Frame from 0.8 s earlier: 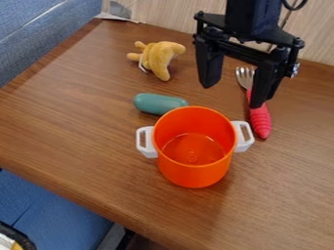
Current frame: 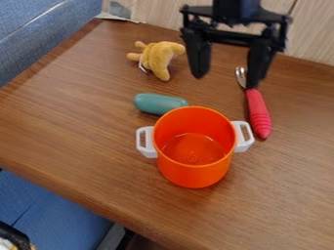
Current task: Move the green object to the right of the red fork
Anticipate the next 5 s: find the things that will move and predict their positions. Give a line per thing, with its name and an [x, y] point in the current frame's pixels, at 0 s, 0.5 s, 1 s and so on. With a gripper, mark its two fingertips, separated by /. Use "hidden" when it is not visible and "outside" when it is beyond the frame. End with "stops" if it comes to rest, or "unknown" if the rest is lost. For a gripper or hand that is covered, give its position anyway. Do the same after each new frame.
green toy cucumber: [161, 104] [161, 104] [161, 104] [161, 104] [161, 105] [156, 107] [155, 99] [155, 87] [211, 72] [273, 61] [292, 75]
black robot gripper: [199, 77]/[252, 87] [157, 53]/[212, 49] [153, 69]/[201, 55] [153, 92]/[193, 75] [149, 107]/[186, 92] [146, 120]/[181, 105] [149, 114]/[178, 102] [154, 102]/[176, 95] [209, 87]/[231, 82] [268, 76]/[292, 72] [288, 87]/[311, 86]

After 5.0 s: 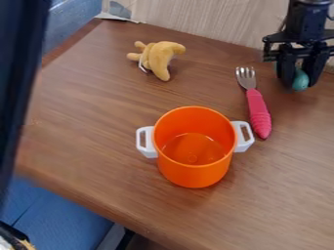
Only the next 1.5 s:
black robot gripper: [288, 87]/[311, 86] [285, 87]/[309, 86] [277, 75]/[312, 73] [270, 63]/[314, 60]

